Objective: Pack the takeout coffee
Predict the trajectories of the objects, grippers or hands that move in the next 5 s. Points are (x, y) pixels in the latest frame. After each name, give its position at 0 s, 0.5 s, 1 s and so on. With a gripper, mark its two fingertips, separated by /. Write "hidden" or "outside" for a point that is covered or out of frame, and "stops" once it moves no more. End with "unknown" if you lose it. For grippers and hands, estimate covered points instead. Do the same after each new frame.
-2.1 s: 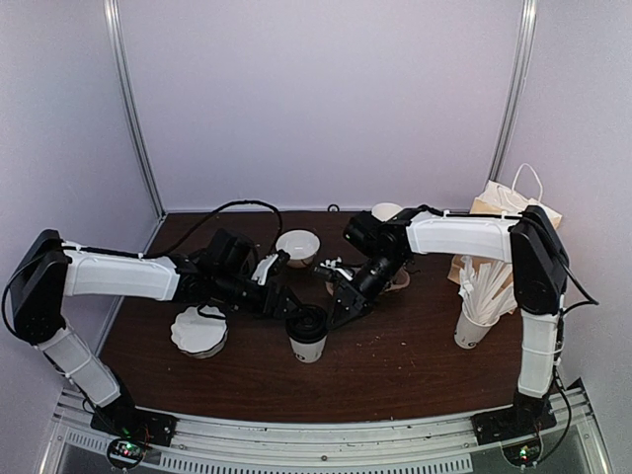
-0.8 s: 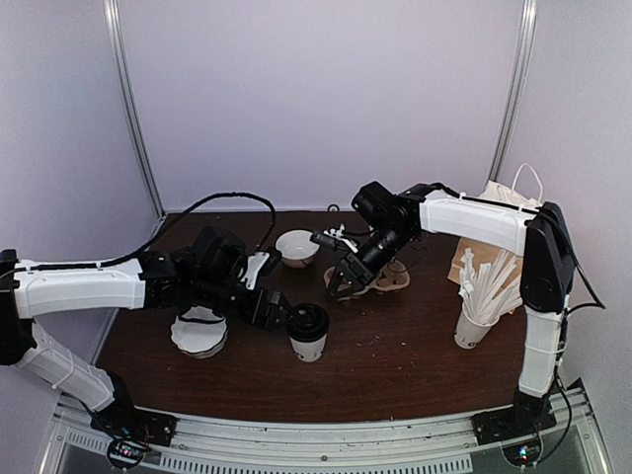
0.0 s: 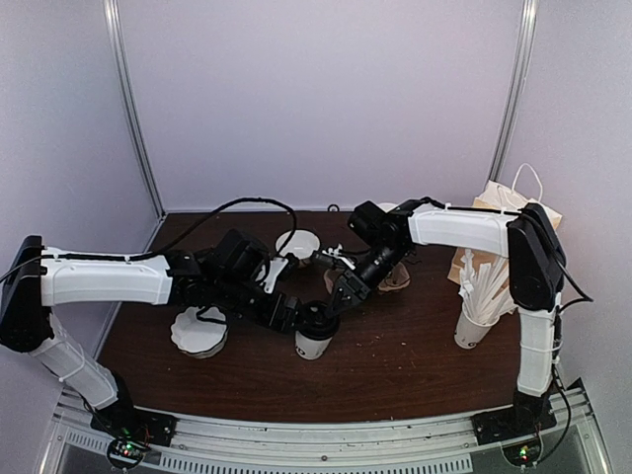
robot's left gripper: (283, 315)/(309, 322) (274, 303)/(299, 310) (271, 294)/(295, 298) (272, 307)/(293, 306) (287, 305)/(306, 302) (288, 307)/(306, 305) (287, 305)/(306, 304) (281, 281)/(303, 282) (261, 313)/(282, 311) (272, 311)/(291, 308) (273, 312)/(292, 309)
robot's right gripper: (328, 317)/(333, 315) (330, 318)/(336, 316) (331, 314)/(337, 313) (331, 312)/(336, 312) (334, 310)/(340, 310) (335, 314)/(340, 314) (333, 309)/(340, 307) (333, 290)/(340, 277) (320, 320)/(322, 296) (317, 318)/(320, 294) (314, 316)/(318, 292)

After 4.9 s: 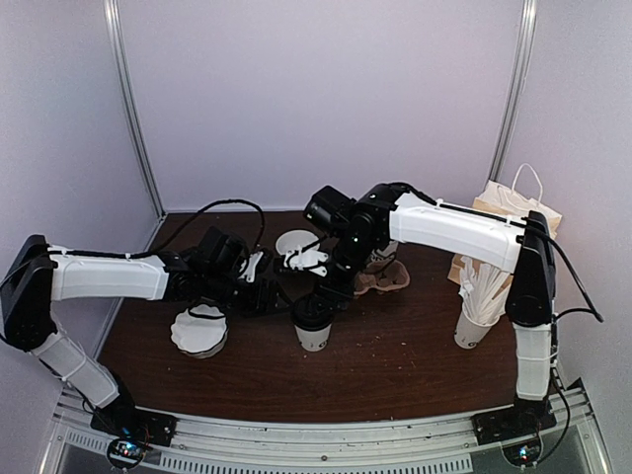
robot's left gripper: (274, 310)/(293, 307) (274, 312)/(292, 309) (275, 315)/(291, 313) (274, 310)/(290, 309) (270, 289)/(290, 291) (276, 268)/(303, 290) (290, 289)/(313, 320) (299, 293)/(321, 323) (303, 298)/(323, 324) (300, 296)/(319, 321) (286, 279)/(308, 308)
robot's right gripper: (315, 317)/(318, 293) (316, 321)/(319, 294) (315, 317)/(318, 298) (315, 318)/(318, 297) (318, 312)/(322, 288) (382, 249)/(389, 225) (419, 229)/(430, 211) (412, 234)/(422, 218) stops

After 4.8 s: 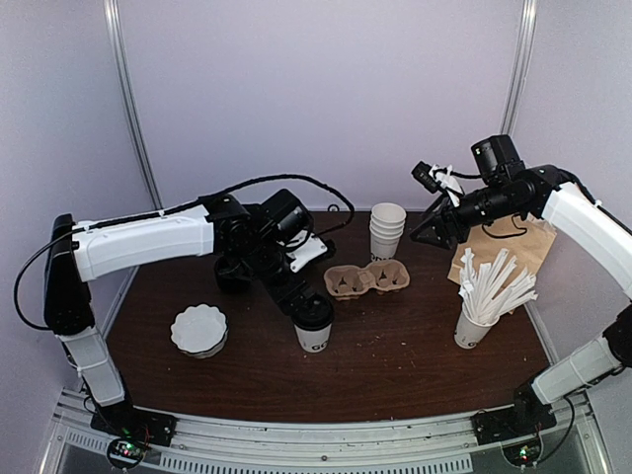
white coffee cup with black lid: (313, 323) (313, 324) (313, 324) (313, 323) (301, 314) (272, 258) (265, 257) stops
robot's left gripper: (288, 281)/(309, 308) (296, 285)/(317, 317) (299, 295)/(319, 324) (303, 299)/(320, 323) (290, 289)/(306, 313) (258, 235)/(278, 251) (253, 239)/(273, 253) (249, 237)/(274, 253) (239, 211)/(266, 230) (256, 219)/(281, 241) (262, 227)/(285, 248)
robot's right gripper: (412, 237)/(421, 220) (414, 239)/(423, 222) (414, 242)/(423, 225) (414, 242)/(423, 225) (414, 242)/(423, 225) (414, 242)/(423, 225) (415, 243)/(425, 225) (416, 242)/(425, 225) (434, 211)/(447, 195) (485, 206)/(499, 195) (506, 197)/(517, 187)

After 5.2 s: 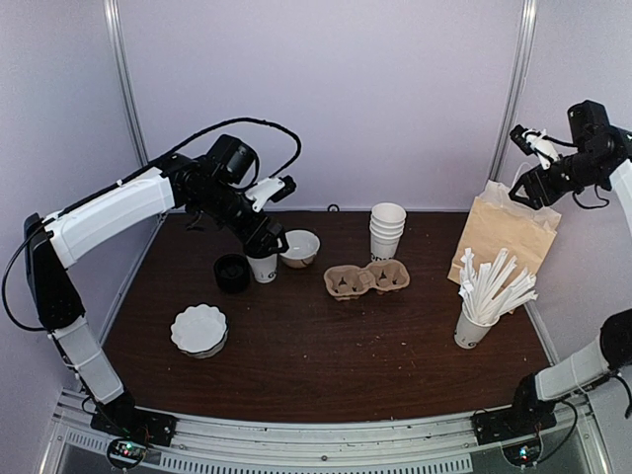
brown paper bag with white handles: (504, 244) (504, 244) (504, 244) (503, 242) (501, 232) (463, 208) (424, 183) (375, 220) (327, 269) (297, 300) (303, 297)
robot's left gripper: (264, 229)/(286, 250) (268, 232)/(290, 253) (271, 235)/(292, 257) (272, 237)/(293, 259) (273, 237)/(293, 260) (264, 227)/(287, 251) (232, 212)/(257, 235) (199, 197)/(231, 215) (198, 200)/(230, 217) (197, 205)/(229, 225) (205, 198)/(231, 219)
robot's right gripper: (510, 197)/(526, 186) (507, 217)/(518, 210) (506, 223)/(515, 216) (510, 224)/(511, 223) (517, 197)/(517, 197) (478, 164)/(478, 164) (448, 144)/(448, 144) (374, 187)/(374, 187) (308, 260)/(308, 260) (295, 281)/(291, 271) (302, 270)/(292, 233)

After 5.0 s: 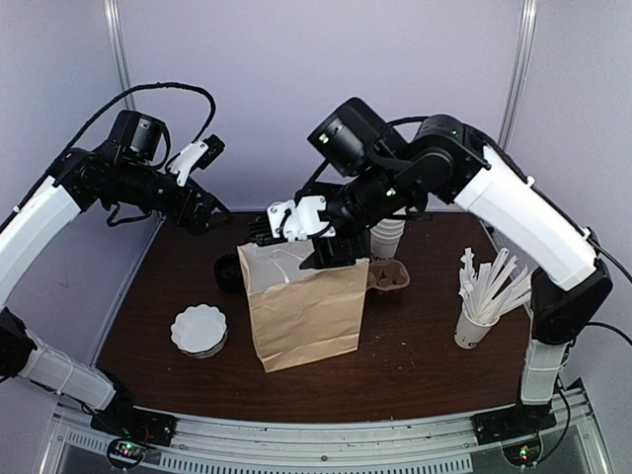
brown paper bag with white handles: (303, 297) (303, 297) (303, 297) (300, 295) (293, 295) (279, 300) (261, 305) (257, 307) (260, 309) stops
robot's left gripper: (208, 199)/(233, 219) (245, 219)/(260, 238) (278, 226)/(287, 240) (286, 237)/(290, 243) (287, 241)/(287, 242) (263, 248)/(263, 248) (250, 256)/(250, 256) (244, 253)/(244, 253) (246, 257)/(246, 257) stops
robot's right gripper: (305, 266)/(295, 227) (380, 213)/(377, 182) (391, 242)/(393, 222) (387, 246)/(389, 228) (381, 258)/(383, 244) (388, 261)/(389, 256) (388, 269)/(389, 262) (378, 273)/(375, 260) (373, 275)/(369, 264) stops

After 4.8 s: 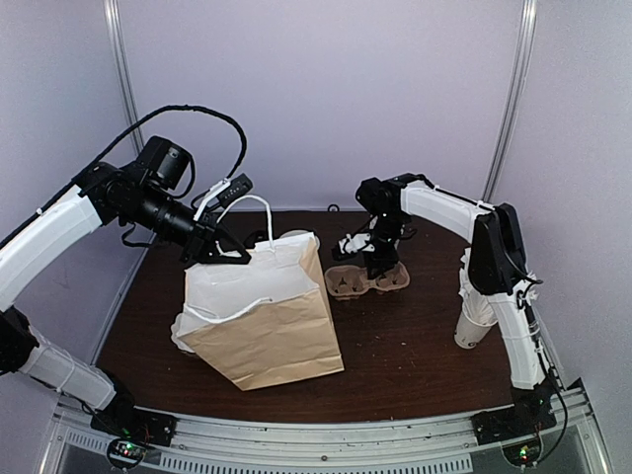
brown paper bag with white handles: (262, 311) (262, 312) (262, 313) (263, 314) (263, 314) (263, 314) (264, 315) (271, 314) (292, 307) (305, 310) (306, 310)
brown cardboard cup carrier: (366, 279) (366, 279) (366, 279) (366, 279) (365, 278) (365, 261) (365, 240) (365, 209) (359, 173) (327, 183) (293, 212)
robot's left gripper: (249, 259)/(249, 259) (249, 259)/(249, 259) (249, 260)/(249, 260) (249, 260)/(249, 261) (249, 261)/(249, 261) (250, 262)/(250, 263) (250, 262)/(250, 262) (256, 263)/(256, 263) (285, 252)/(287, 254) (290, 249)/(294, 253) (288, 247)/(292, 252)
robot's right gripper: (372, 278)/(369, 267) (373, 283)/(369, 273) (372, 284)/(369, 272) (370, 281)/(367, 270) (370, 282)/(367, 270) (371, 283)/(368, 274) (371, 266)/(369, 258) (364, 222)/(365, 212) (380, 169)/(380, 157) (324, 208)/(320, 194) (293, 234)/(290, 220)

